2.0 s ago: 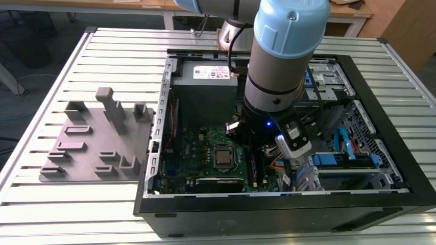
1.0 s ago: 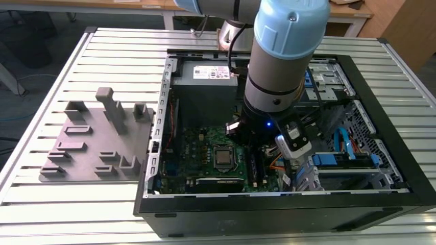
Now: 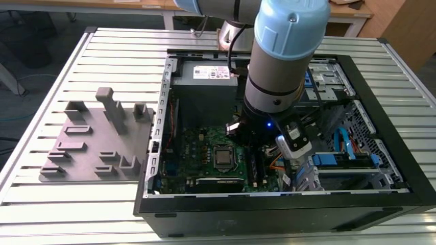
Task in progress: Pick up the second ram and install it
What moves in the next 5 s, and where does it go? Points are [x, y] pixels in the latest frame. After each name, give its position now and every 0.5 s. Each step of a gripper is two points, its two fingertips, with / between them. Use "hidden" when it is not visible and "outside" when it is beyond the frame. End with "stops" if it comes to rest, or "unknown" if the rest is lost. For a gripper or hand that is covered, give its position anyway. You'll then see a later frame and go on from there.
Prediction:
gripper: [252, 152]/[252, 152] [252, 152]/[251, 152] [251, 153]/[251, 153] [251, 153]/[251, 153] [251, 153]/[251, 153] [253, 153]/[249, 153] [254, 150]/[250, 150] [255, 144]/[252, 144] stops

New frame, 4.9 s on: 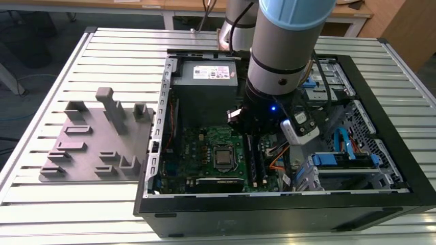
gripper: [254, 142]/[254, 142] [254, 142]/[254, 142] [253, 140]/[253, 140] [252, 136]/[252, 136] [250, 133]/[250, 133] [250, 134]/[250, 134] [249, 134]/[249, 134] [249, 133]/[249, 133] [250, 133]/[250, 133] [251, 139]/[251, 139] [251, 145]/[251, 145]

